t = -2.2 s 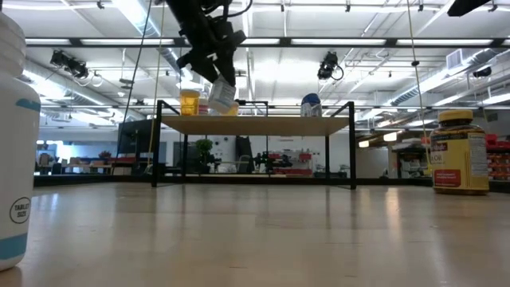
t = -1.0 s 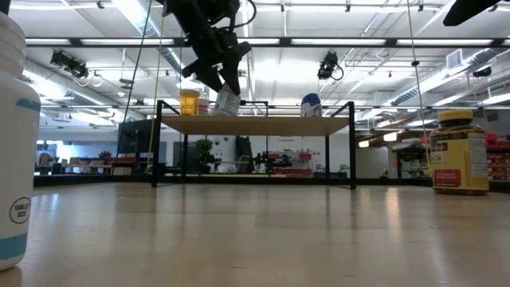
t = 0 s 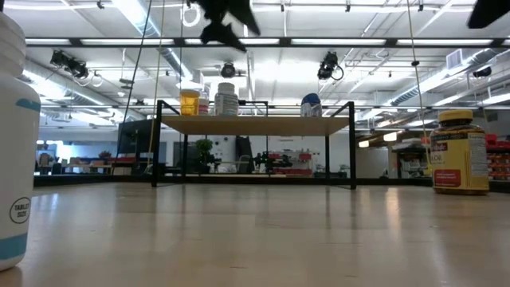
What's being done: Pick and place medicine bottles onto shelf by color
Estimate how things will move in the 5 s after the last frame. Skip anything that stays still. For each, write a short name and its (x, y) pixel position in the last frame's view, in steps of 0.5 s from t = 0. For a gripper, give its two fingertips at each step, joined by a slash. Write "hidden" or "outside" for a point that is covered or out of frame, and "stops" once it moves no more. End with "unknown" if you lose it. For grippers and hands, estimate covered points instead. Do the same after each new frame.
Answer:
small white pill bottle: hidden hidden hidden hidden hidden hidden hidden hidden (437, 68) (308, 58) (283, 72)
robot's left gripper: (248, 51)/(261, 35) outside outside outside outside outside outside outside outside outside outside
robot's right gripper: outside/(480, 26) outside outside outside outside outside outside outside (412, 25)/(429, 39) (296, 31)/(311, 38) (281, 52)/(292, 57)

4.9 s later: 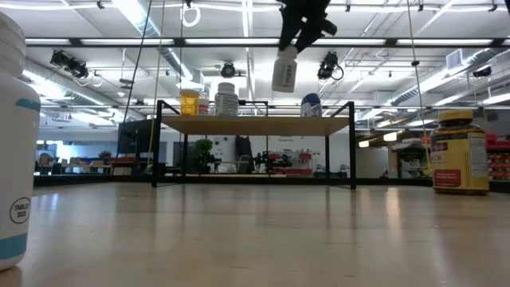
small white pill bottle: (285, 69) (273, 82) (269, 95) (273, 102) stops
robot's left gripper: outside outside (212, 7)/outside (210, 11)/(211, 1) (210, 10)/(211, 2) (210, 10)/(212, 1) (211, 8)/(212, 0) (214, 3)/outside stops
robot's right gripper: (282, 50)/(293, 55) (269, 70)/(279, 75) (266, 79)/(276, 83) (271, 85)/(281, 90) (271, 87)/(281, 92) (271, 87)/(281, 92) (271, 87)/(281, 92) (270, 86)/(281, 91) (269, 86)/(282, 91) (266, 84)/(279, 90) (269, 86)/(283, 92)

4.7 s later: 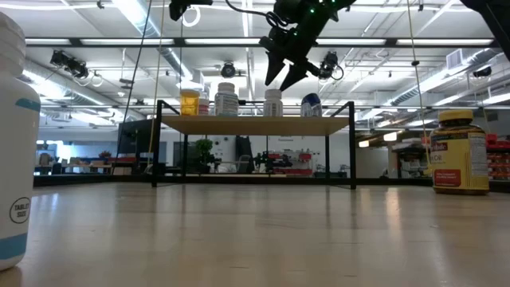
robot's left gripper: (213, 4)/outside (213, 4)/outside (213, 3)/outside (213, 3)/outside (213, 3)/outside (213, 3)/outside outside outside outside outside outside
robot's right gripper: (267, 84)/(280, 90) (270, 86)/(284, 92) (277, 91)/(293, 96) (280, 92)/(296, 95) (282, 92)/(298, 95) (281, 86)/(298, 90) (285, 68)/(302, 77) (321, 8)/(339, 27) outside outside outside

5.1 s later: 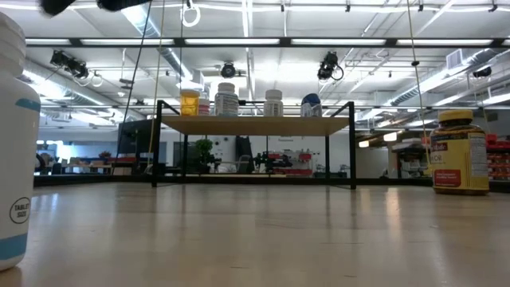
white bottle with teal label: (13, 141) (13, 141) (11, 141) (10, 141) (13, 141) (18, 142) (117, 87) (197, 64) (246, 69) (268, 84) (272, 91)
robot's left gripper: (50, 5)/outside (57, 76)/outside (56, 77)/outside (60, 107)/outside (82, 138)/outside (52, 133)/outside (119, 111)/(63, 90) (271, 41)/(269, 26) (268, 62)/(270, 57) (270, 81)/(274, 78) (272, 90)/(275, 88)
robot's right gripper: outside outside outside outside outside outside outside outside outside outside/(377, 3) outside/(370, 5)

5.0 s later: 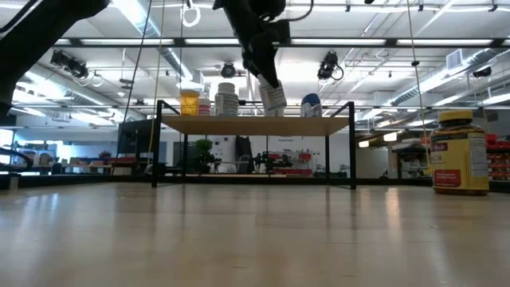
white bottle with teal label: (272, 91) (272, 95) (272, 96) (271, 97) (268, 98) (265, 98) (270, 98) (283, 117) (281, 169) (265, 181) (265, 181)
robot's left gripper: (272, 89)/(276, 86) (273, 93)/(276, 91) (272, 93)/(275, 92) (272, 93)/(275, 92) (272, 94)/(275, 92) (268, 92)/(272, 91) (269, 89)/(272, 87) (271, 74)/(276, 71) (261, 78)/(264, 71) (262, 51)/(260, 31) (270, 138)/(277, 126)
robot's right gripper: outside/(370, 5) outside/(370, 5) outside/(371, 5) outside/(372, 5) outside/(372, 5) outside/(372, 5) outside/(372, 5) outside/(373, 4) outside outside outside

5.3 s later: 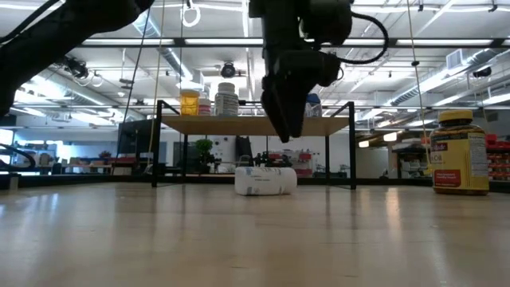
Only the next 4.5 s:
white bottle with teal label: (265, 181) (266, 181) (267, 182) (292, 118) (317, 43) hidden hidden hidden hidden (278, 81)
robot's left gripper: (284, 142)/(294, 138) (278, 163)/(289, 168) (279, 183)/(289, 188) (292, 146)/(299, 143) (326, 12)/(339, 0) (319, 12)/(332, 3) outside outside (287, 36)/(298, 23) (274, 72)/(287, 66)

